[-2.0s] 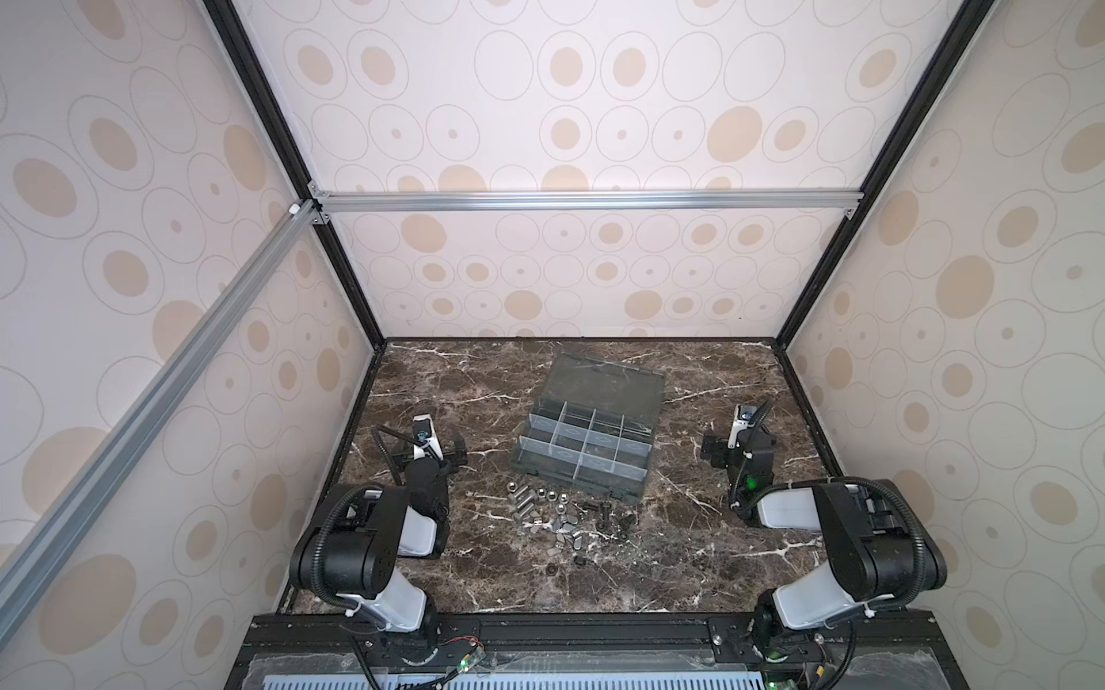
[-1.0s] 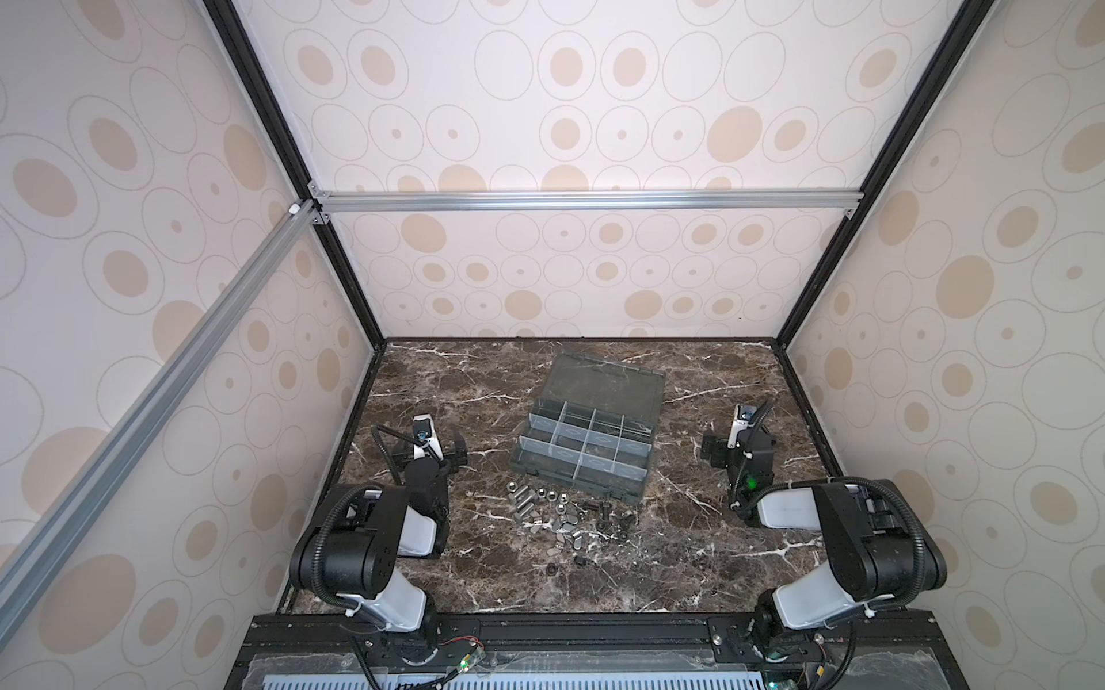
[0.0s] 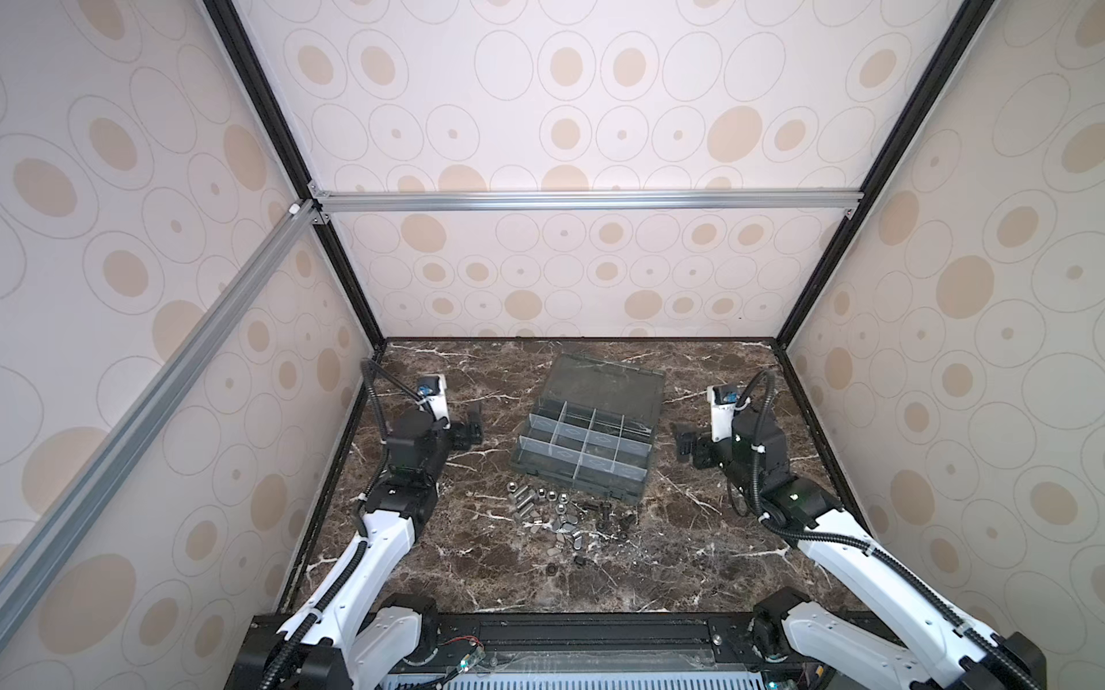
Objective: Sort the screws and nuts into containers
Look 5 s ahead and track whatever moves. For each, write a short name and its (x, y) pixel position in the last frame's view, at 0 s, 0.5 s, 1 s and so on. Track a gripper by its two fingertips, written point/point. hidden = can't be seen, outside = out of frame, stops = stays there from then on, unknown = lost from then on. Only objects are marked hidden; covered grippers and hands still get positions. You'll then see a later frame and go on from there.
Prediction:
left gripper: (421, 414)/(477, 411) (473, 471)/(515, 478) (496, 503)/(527, 513) (509, 518)/(531, 530) (517, 526)/(535, 536) (531, 521)/(540, 535) (535, 521)/(542, 533) (536, 520)/(543, 530) (539, 508)/(547, 516) (540, 468)/(550, 473) (530, 456)/(540, 461)
right gripper: (680, 433)/(732, 435) (649, 511)/(683, 508) (642, 528)/(671, 525) (642, 529)/(670, 526) (642, 528)/(670, 524) (642, 528)/(670, 524) (644, 528)/(670, 524) stops

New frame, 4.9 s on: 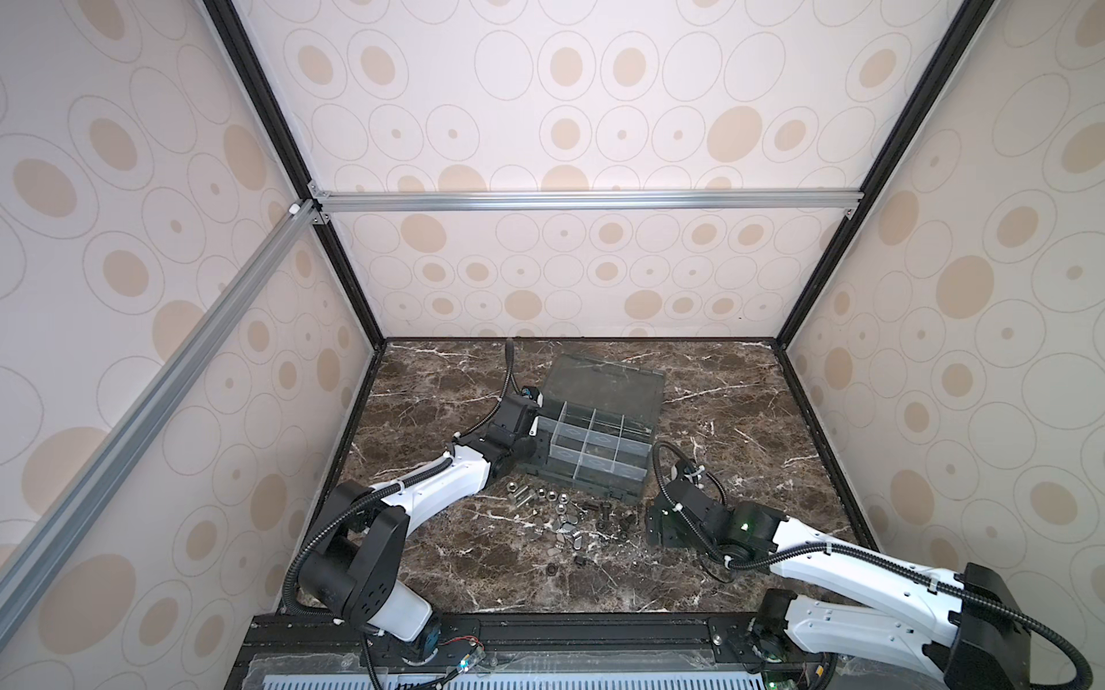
left gripper: (530, 455)/(540, 461) (528, 457)/(540, 463) (526, 458)/(539, 466) (521, 461)/(535, 470) (511, 471)/(525, 478) (505, 485)/(521, 492) (502, 497)/(518, 504) (501, 504)/(516, 511) (503, 507)/(517, 514) (508, 504)/(522, 513) (515, 505)/(528, 515)
right gripper: (649, 535)/(675, 531) (647, 533)/(672, 530) (644, 532)/(669, 529) (640, 531)/(664, 527) (632, 525)/(654, 522) (624, 523)/(644, 519) (627, 523)/(647, 520) (634, 525)/(655, 521) stops

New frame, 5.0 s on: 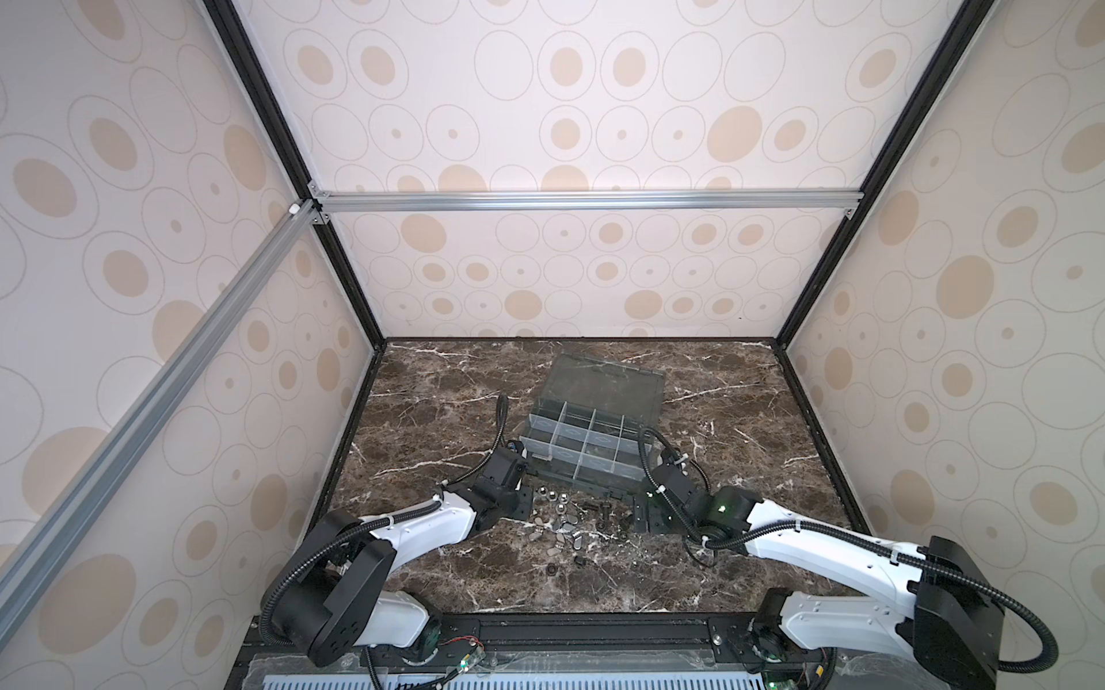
left gripper: (514, 505)/(528, 516) (517, 502)/(530, 511) (519, 498)/(531, 507) (521, 494)/(532, 503) (524, 481)/(535, 488) (529, 464)/(539, 470) (531, 461)/(540, 467) (533, 460)/(541, 467) (538, 455)/(545, 465) (531, 450)/(540, 461) (510, 459)/(519, 471)

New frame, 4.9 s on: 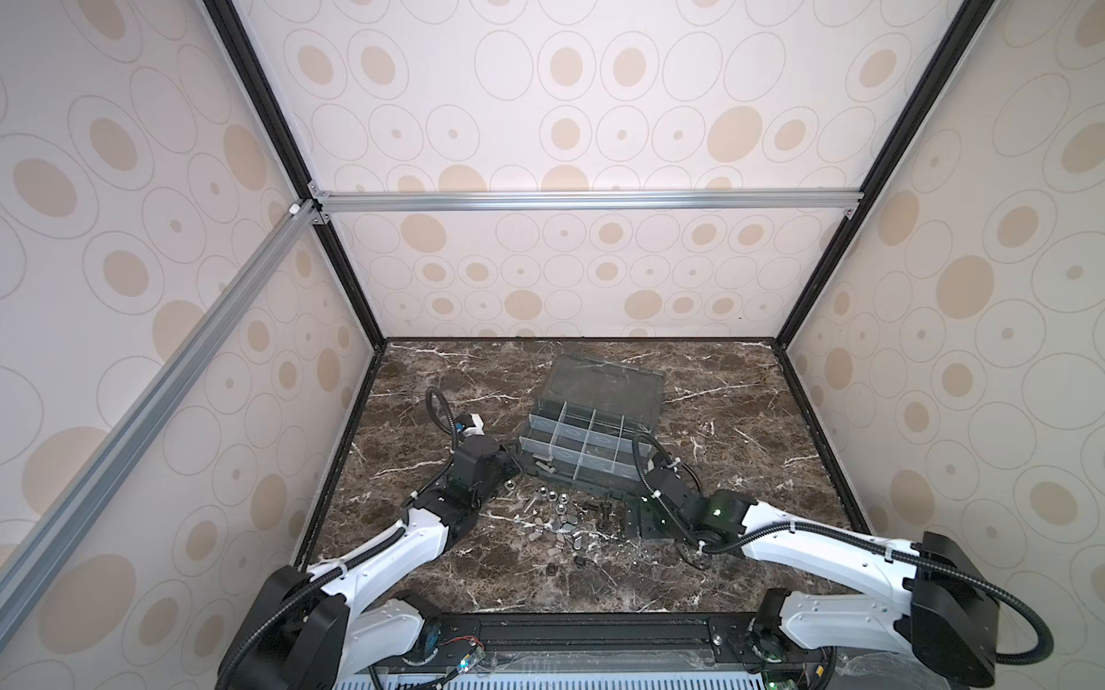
third silver bolt: (523, 509) (523, 509) (523, 509) hidden (523, 509) (523, 509) (529, 500) (541, 480) (553, 462) stops
left gripper: (513, 457)/(521, 469) (490, 471)/(501, 485) (476, 478)/(488, 493) stops
right gripper: (634, 530)/(654, 528) (566, 517)/(583, 523) (524, 511)/(538, 522) (515, 508)/(527, 520) (514, 506)/(526, 517) (518, 507)/(527, 517) (525, 498)/(532, 506) (537, 478)/(545, 485) (547, 459)/(556, 466) stops

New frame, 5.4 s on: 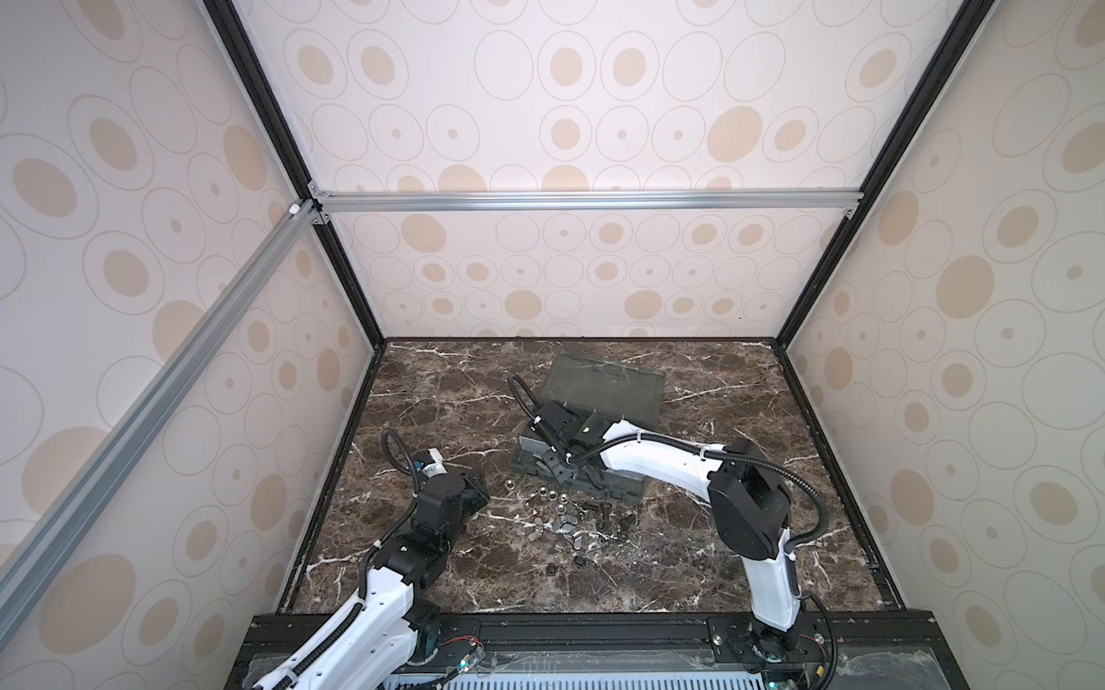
left gripper: (477, 483)/(489, 499) (481, 482)/(493, 498) (488, 481)/(500, 496) (494, 481)/(506, 496) (495, 483)/(508, 497) (495, 488)/(509, 500) (497, 491)/(513, 500) (503, 491)/(518, 499) (507, 492)/(520, 500) stops
right gripper: (549, 461)/(561, 471) (576, 468)/(590, 476) (618, 486)/(634, 490) (640, 509)/(658, 510) (642, 519)/(661, 519) (634, 519)/(652, 519) (635, 520)/(653, 520) (642, 522)/(660, 522) (646, 523)/(665, 523) stops

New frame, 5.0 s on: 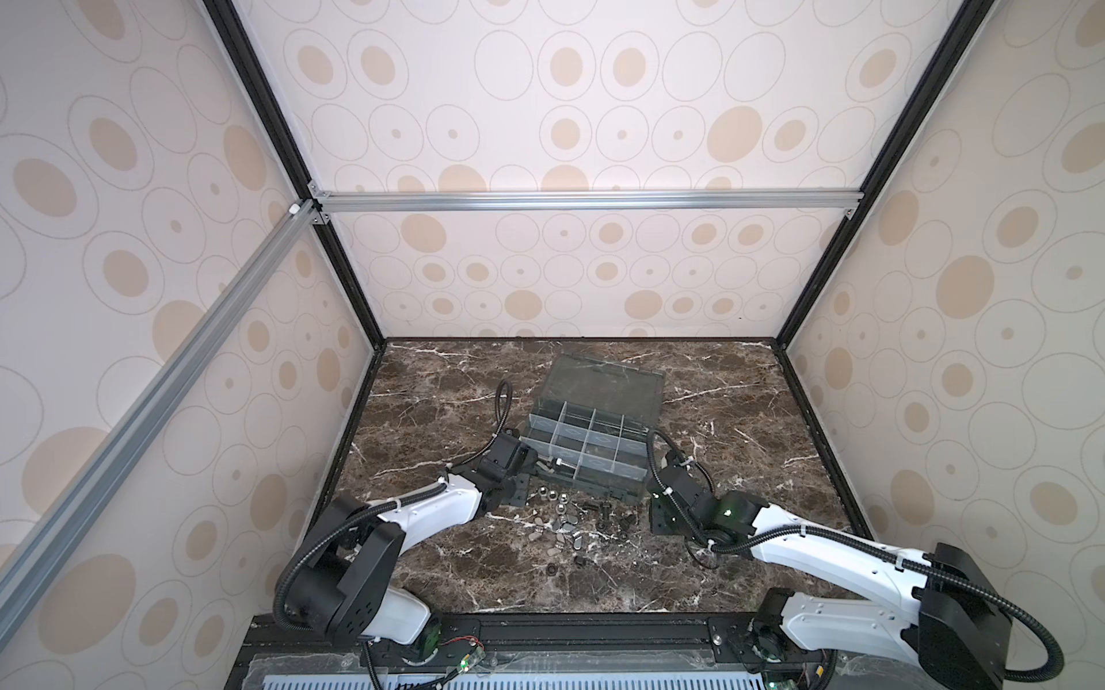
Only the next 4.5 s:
left gripper: (513, 495)/(523, 502) (547, 485)/(557, 491) (574, 476)/(585, 482) (585, 474)/(596, 480) (582, 473)/(596, 480) (569, 474)/(583, 481) (543, 478)/(557, 485) (524, 479)/(538, 485) (511, 478)/(526, 485) (503, 478)/(519, 485)
right gripper: (653, 526)/(672, 526) (661, 526)/(681, 526) (665, 527)/(686, 527) (666, 528)/(687, 528) (665, 530)/(686, 530) (655, 532)/(675, 532) (619, 523)/(636, 526) (582, 513)/(597, 519) (561, 506)/(575, 514) (554, 505)/(567, 514)

